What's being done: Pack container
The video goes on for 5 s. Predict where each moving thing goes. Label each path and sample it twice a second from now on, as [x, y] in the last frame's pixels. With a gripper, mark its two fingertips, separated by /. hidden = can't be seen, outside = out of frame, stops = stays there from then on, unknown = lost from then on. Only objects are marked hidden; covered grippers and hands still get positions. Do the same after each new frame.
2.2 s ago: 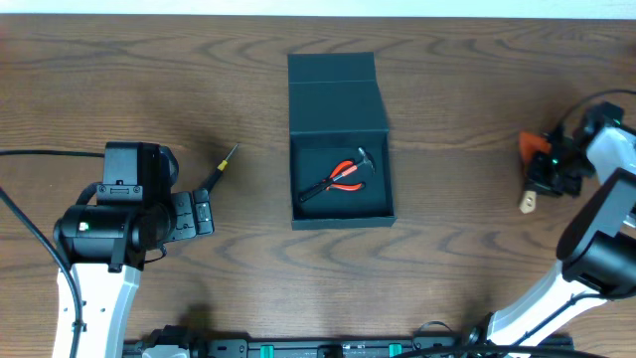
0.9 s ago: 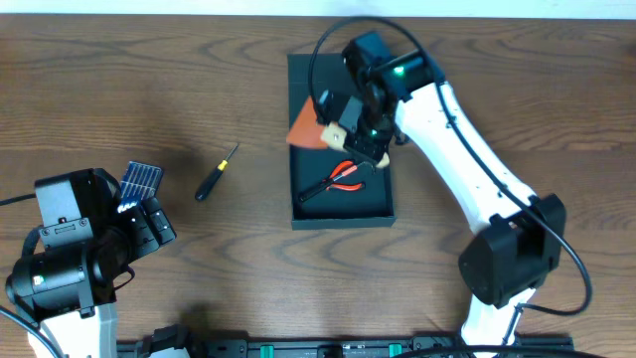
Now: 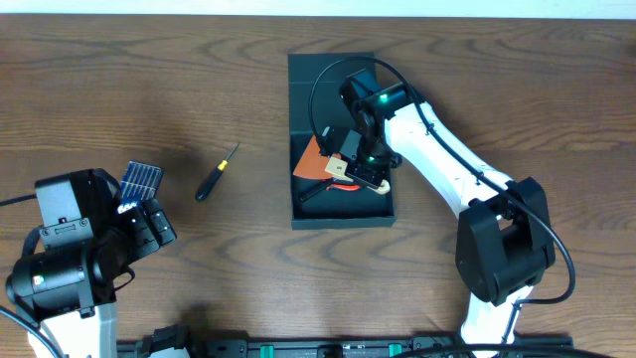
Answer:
robot's left gripper: [104, 236]/[160, 213] [105, 234]/[162, 214] [126, 146]/[187, 157] [180, 143]/[220, 166] [193, 156]/[227, 176] [194, 165]/[228, 185] [191, 164]/[226, 183] [195, 168]/[218, 181] [199, 173]/[213, 181] [205, 177]/[208, 178] [221, 162]/[224, 164]
robot's right gripper: [359, 183]/[362, 176] [347, 191]/[368, 154] [425, 75]/[482, 59] [560, 89]/[619, 114] [559, 93]/[617, 116] [561, 96]/[620, 119] [561, 98]/[621, 121] stops

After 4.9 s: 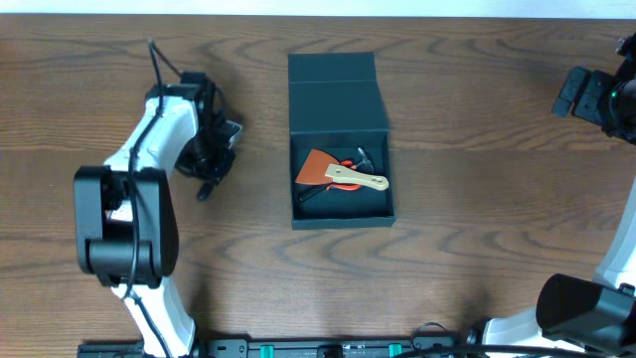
black and yellow screwdriver: [217, 175] hidden hidden hidden [338, 209] stops
robot's left gripper: [213, 176]/[216, 178] [297, 149]/[299, 152] [332, 168]/[332, 171] [322, 172]/[324, 186] [298, 152]/[308, 197] [104, 111]/[167, 133] [85, 142]/[138, 157] [106, 176]/[150, 194] [113, 175]/[154, 193] [119, 176]/[159, 192] [121, 180]/[156, 192]

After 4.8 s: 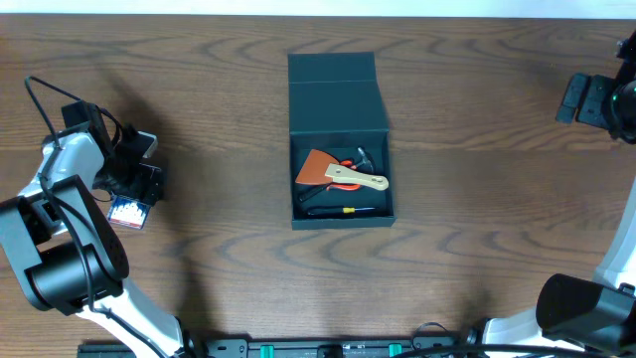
blue precision screwdriver set: [135, 195] [136, 196] [136, 196] [177, 175] [249, 157] [324, 169] [328, 168] [324, 159] stops
robot's left gripper: [119, 178]/[158, 192] [126, 184]/[153, 193] [126, 184]/[152, 193] [152, 172]/[178, 183] [271, 128]/[288, 159] [341, 143]/[338, 175] [329, 155]/[327, 183] [327, 142]/[327, 187] [256, 92]/[293, 135] [229, 104]/[245, 107] [254, 123]/[257, 123]
robot's right gripper: [567, 108]/[632, 126] [565, 114]/[630, 131] [565, 114]/[630, 131] [563, 114]/[628, 131] [555, 112]/[617, 130] [551, 112]/[612, 130] [551, 112]/[612, 130] [551, 111]/[612, 130] [535, 109]/[573, 122] [460, 120]/[460, 120] [414, 128]/[414, 128]

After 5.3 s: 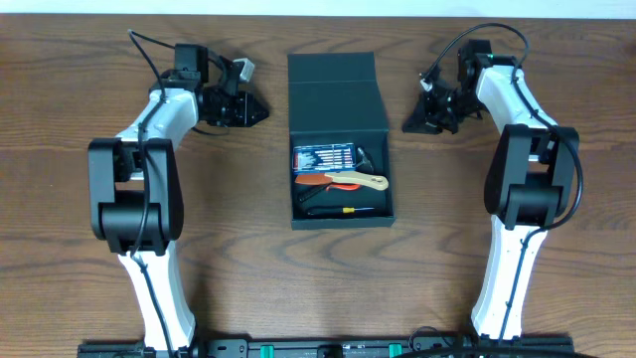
dark green box with hinged lid: [340, 142] [340, 142] [340, 142] [339, 140] [339, 136] [339, 126] [347, 132] [349, 184] stops
robot's left gripper: [263, 112]/[265, 112] [278, 116]/[280, 116] [285, 116]/[287, 116] [287, 106]/[288, 106] [290, 97]/[291, 97] [291, 98]/[291, 98] [308, 97]/[308, 97] [295, 141]/[296, 142] [260, 138]/[261, 138] [249, 147]/[250, 147] [257, 148]/[258, 149]
robot's right gripper: [404, 128]/[404, 128] [394, 114]/[395, 115] [385, 111]/[386, 112] [378, 108]/[379, 109] [373, 102]/[373, 103] [378, 107]/[378, 107] [385, 93]/[386, 93] [410, 111]/[413, 112] [473, 97]/[475, 97] [501, 94]/[501, 94] [393, 165]/[393, 165]

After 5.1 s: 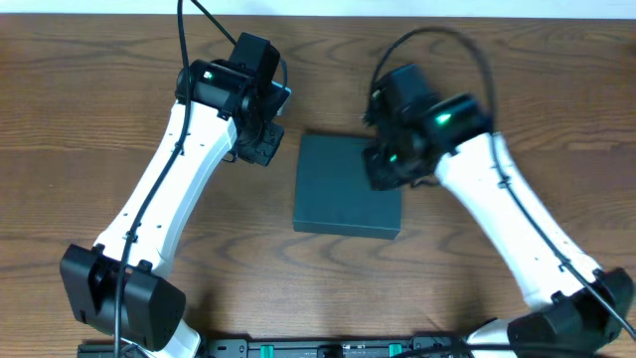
robot's left gripper: [256, 148]/[257, 148] [244, 144]/[244, 144] [241, 143]/[242, 144] [174, 117]/[224, 130] [137, 129]/[198, 138] [135, 206]/[199, 215] [149, 224]/[207, 234] stops
robot's right gripper: [379, 178]/[379, 178] [372, 210]/[372, 210] [371, 211]/[371, 211] [391, 142]/[430, 135] [469, 113]/[526, 117] [470, 196]/[530, 205] [468, 214]/[525, 225] [468, 216]/[524, 227] [472, 227]/[529, 235] [444, 198]/[499, 197] [441, 200]/[495, 197]

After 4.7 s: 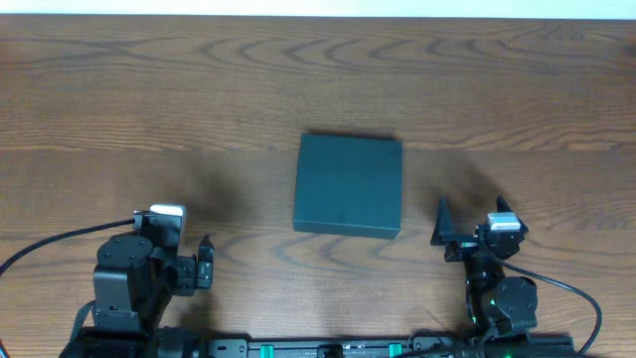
robot's left gripper: [149, 224]/[207, 234] [149, 224]/[207, 234] [149, 224]/[206, 234] [152, 208]/[212, 218] [153, 198]/[209, 201] stops

